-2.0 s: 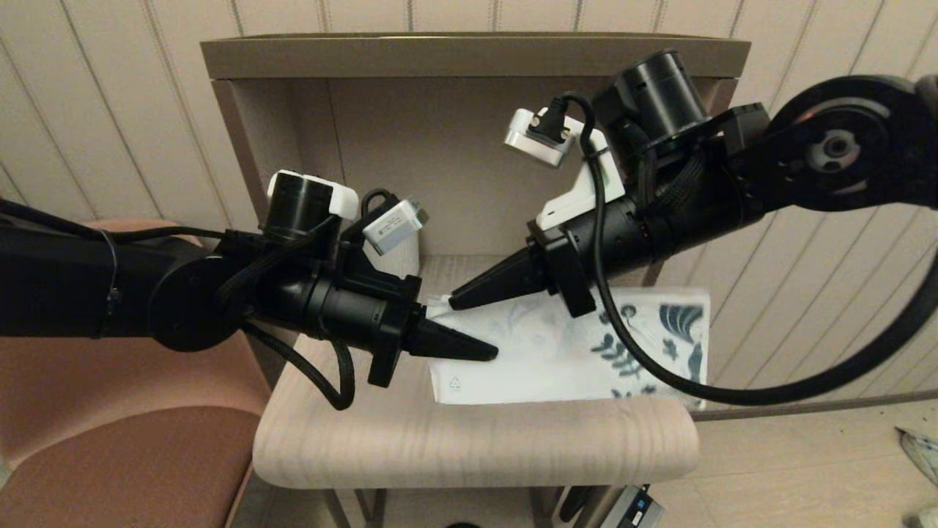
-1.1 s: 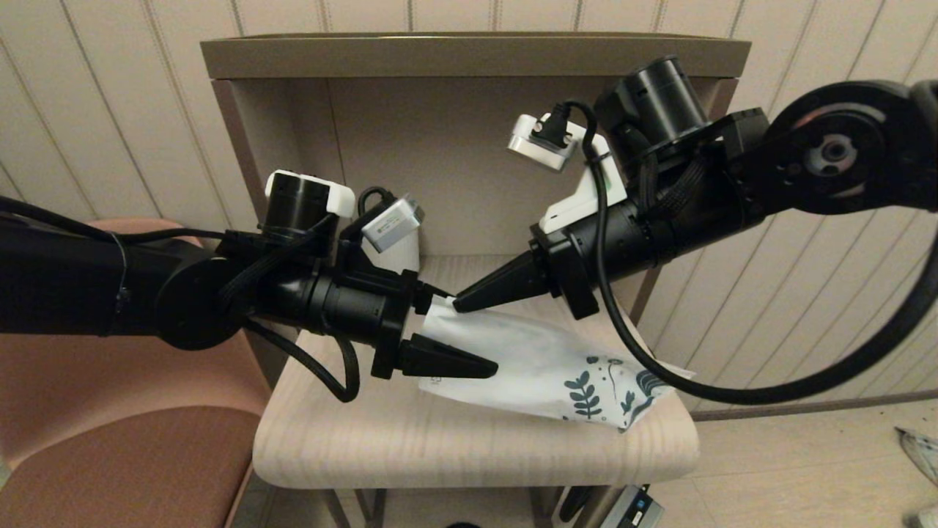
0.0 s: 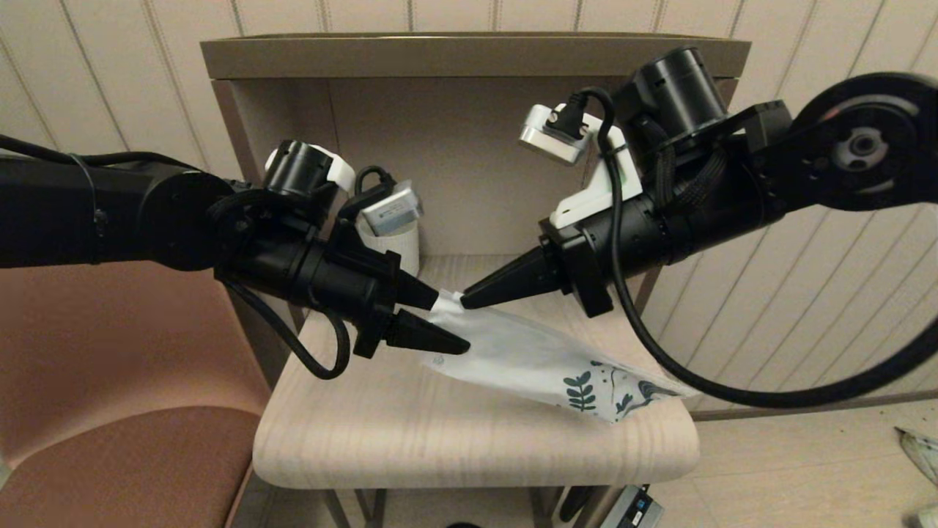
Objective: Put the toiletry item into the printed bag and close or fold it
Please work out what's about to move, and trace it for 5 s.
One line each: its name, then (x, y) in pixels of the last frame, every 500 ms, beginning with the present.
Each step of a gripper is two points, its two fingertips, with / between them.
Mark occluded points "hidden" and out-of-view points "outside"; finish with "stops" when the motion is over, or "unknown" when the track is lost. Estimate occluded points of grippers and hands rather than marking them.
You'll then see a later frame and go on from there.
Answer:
white zip bag with leaf print: (539, 362) (554, 370) (552, 380) (537, 380) (529, 382) (523, 383) stops
small white zipper slider: (463, 298) (458, 298) (457, 301) (454, 305) (448, 309) (445, 311) (445, 309) (444, 308) (446, 313) (447, 311) (445, 305)
robot's left gripper: (461, 308)/(467, 341) (468, 326)/(468, 328) (458, 343)/(458, 347) (453, 316)/(457, 353) (451, 307)/(456, 359) (444, 317)/(450, 375) (451, 313)/(456, 371) (460, 311)/(466, 368) (458, 307)/(469, 362) (446, 305)/(460, 360) (450, 303)/(463, 356)
robot's right gripper: (461, 307)/(462, 304) (457, 307)/(458, 305) (458, 310)/(459, 307) (456, 314)/(456, 311) (447, 316)/(447, 313) (445, 321)/(446, 319) (444, 318)/(445, 315) (445, 321)/(446, 318) (447, 324)/(448, 321) (448, 320)/(449, 317) (446, 316)/(448, 313)

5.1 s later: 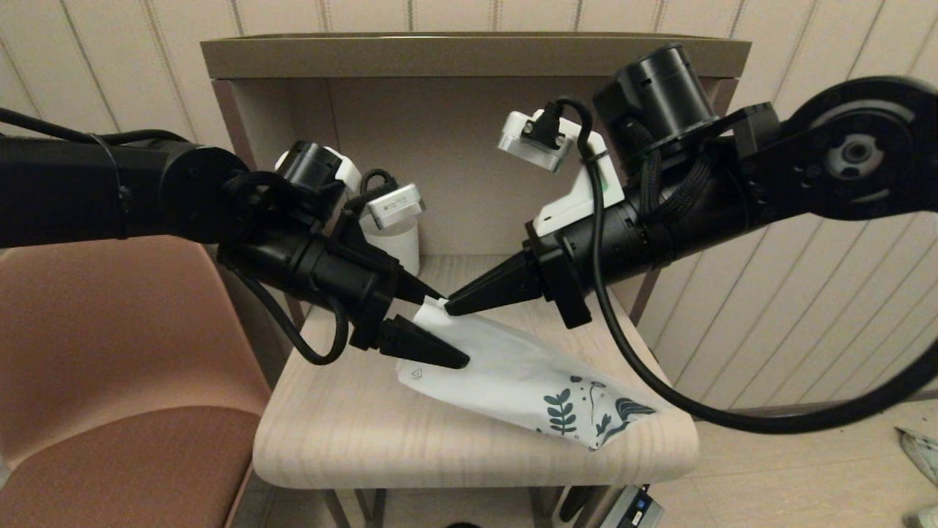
white zip bag with leaf print: (519, 377) (518, 375) (523, 371) (533, 373) (530, 374) (526, 376) (522, 377) (520, 378) (520, 382) (530, 373) (541, 375)
small white zipper slider: (444, 304) (446, 302) (447, 296) (448, 296) (448, 298) (448, 301) (447, 300) (443, 293) (442, 292) (436, 282) (437, 300)
robot's left gripper: (455, 306)/(468, 359) (464, 312)/(476, 361) (472, 309)/(484, 352) (477, 328)/(478, 331) (476, 334)/(476, 335) (466, 333)/(466, 334) (463, 335)/(463, 336) (464, 323)/(463, 324) (465, 334)/(465, 335) (468, 341)/(468, 343) (469, 354)/(469, 356)
robot's right gripper: (446, 313)/(447, 310) (446, 312)/(447, 309) (448, 305)/(450, 302) (449, 304)/(450, 302) (451, 310)/(452, 307) (453, 313)/(454, 310) (454, 312)/(455, 309) (450, 307)/(451, 304) (451, 305)/(453, 302) (443, 315)/(456, 289) (466, 303)/(487, 263)

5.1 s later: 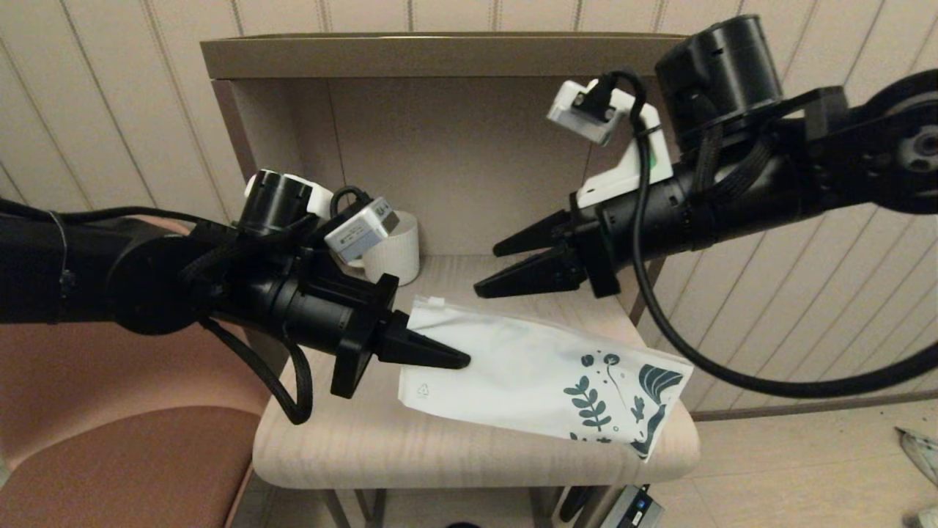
white zip bag with leaf print: (542, 375) (550, 357) (538, 419) (553, 407) (556, 414) (561, 420) (565, 421) stops
small white zipper slider: (437, 302) (442, 291) (461, 337) (474, 322) (474, 327) (469, 328) (470, 324) (470, 322) (469, 321) (470, 320) (477, 324)
robot's left gripper: (471, 355)/(470, 357) (478, 335)/(478, 337) (480, 390)/(479, 393) (493, 374)/(492, 377) (494, 382)/(494, 385) stops
robot's right gripper: (475, 294)/(496, 254) (518, 262)/(537, 220) (498, 287)/(511, 233) (504, 345)/(510, 259) (504, 381)/(504, 273) (479, 401)/(482, 287) (458, 394)/(467, 280) (452, 397)/(462, 284) (454, 355)/(458, 313) (458, 335)/(458, 329) (467, 341)/(468, 335)

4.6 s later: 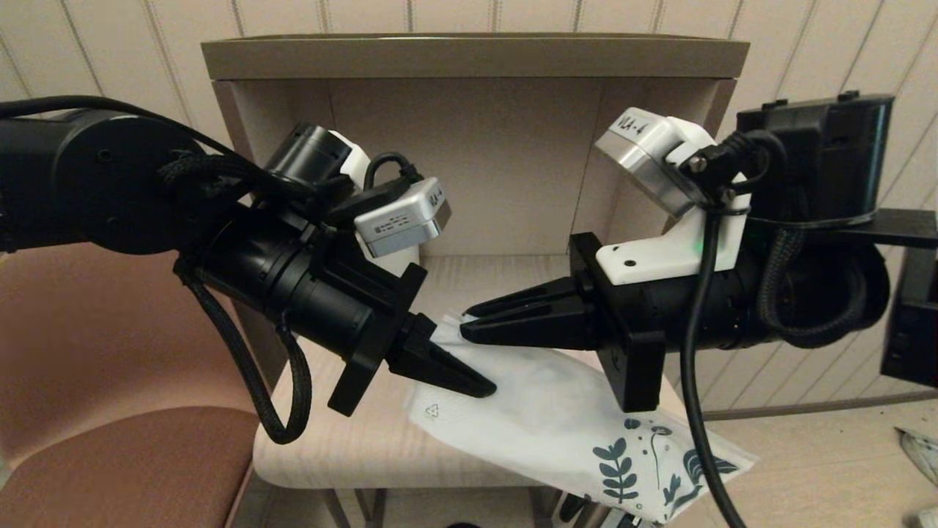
white zip bag with leaf print: (572, 419) (566, 427) (554, 437) (554, 437) (552, 436) (550, 437) (559, 433) (567, 430) (573, 426) (564, 417) (555, 408)
robot's left gripper: (496, 383)/(496, 385) (495, 381)/(495, 384) (493, 380)/(492, 383) (494, 378)/(494, 381) (493, 367)/(492, 370) (491, 375)/(490, 378) (496, 394)/(496, 397) (497, 389)/(497, 391) (490, 367)/(490, 369) (479, 357)/(479, 359) (479, 363)/(479, 365)
robot's right gripper: (458, 337)/(459, 330) (468, 342)/(469, 335) (475, 340)/(475, 333) (478, 327)/(478, 321) (476, 327)/(476, 321) (477, 326)/(478, 320) (478, 325)/(479, 319) (477, 333)/(478, 327) stops

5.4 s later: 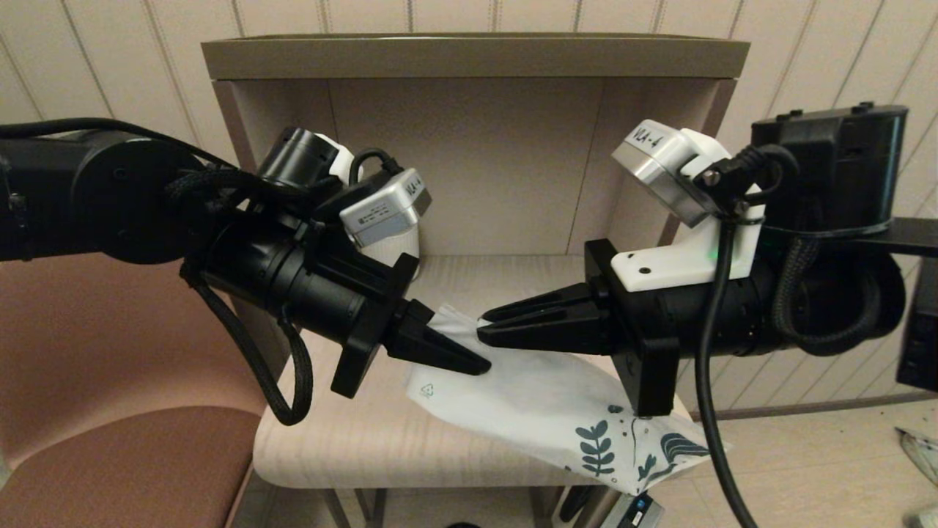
white zip bag with leaf print: (548, 400) (548, 402) (542, 418) (538, 427) (539, 441) (535, 423) (527, 392) (528, 401) (475, 353) (458, 340) (454, 341)
small white zipper slider: (485, 324) (487, 328) (490, 332) (491, 327) (489, 321) (494, 323) (510, 315) (520, 297) (532, 271) (531, 277) (525, 291)
robot's left gripper: (481, 356)/(481, 358) (485, 348)/(485, 351) (482, 345)/(482, 347) (481, 352)/(481, 355) (480, 354)/(479, 357) (478, 352)/(478, 355) (476, 348)/(475, 351) (471, 345)/(470, 348) (436, 311)/(436, 313) (410, 288)/(410, 289) (407, 290)/(407, 291)
robot's right gripper: (481, 336)/(481, 329) (482, 343)/(482, 337) (487, 350)/(487, 344) (492, 338)/(493, 333) (494, 332)/(495, 327) (495, 335)/(496, 330) (497, 339)/(498, 333) (513, 313)/(513, 309) (529, 281)/(530, 279) (528, 285)/(529, 283) (523, 299)/(525, 297)

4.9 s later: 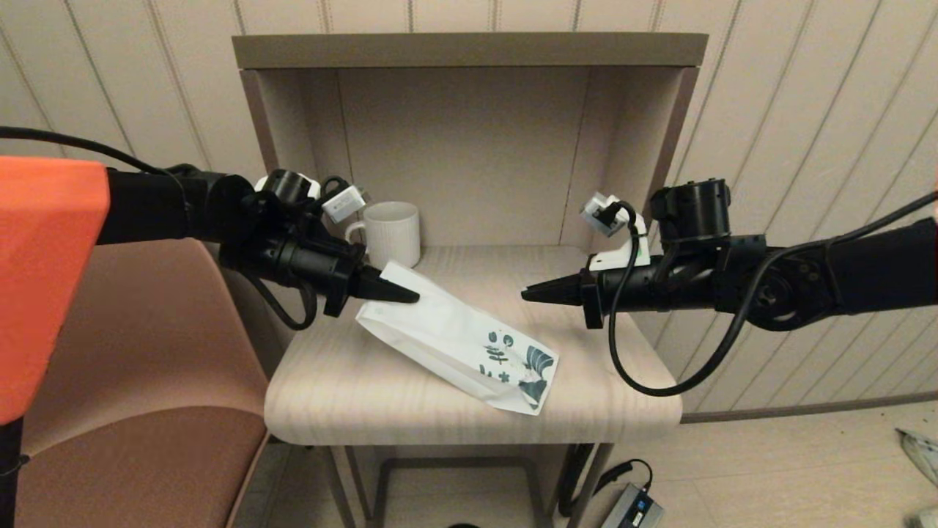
white zip bag with leaf print: (457, 339) (445, 351) (440, 399) (407, 365) (393, 287) (413, 274) (436, 308) (438, 316) (430, 322) (427, 329) (426, 335)
small white zipper slider: (525, 289) (524, 295) (520, 296) (520, 294) (519, 293) (523, 289) (526, 297) (558, 323) (570, 333) stops
robot's left gripper: (408, 290)/(407, 291) (401, 307)/(401, 307) (396, 346)/(395, 348) (362, 338)/(362, 339) (354, 256)/(354, 256) (380, 246)/(381, 245) (394, 272)/(400, 268) (392, 275)/(413, 263) (358, 266)/(384, 251) (268, 263)/(289, 250) (166, 302)/(167, 302)
robot's right gripper: (524, 297)/(525, 295) (522, 302)/(523, 300) (519, 303)/(520, 301) (520, 301)/(521, 299) (518, 302)/(519, 299) (520, 297)/(522, 295) (515, 304)/(525, 290) (510, 312)/(529, 284) (508, 315)/(530, 282) (516, 302)/(534, 275) (565, 239)/(566, 238)

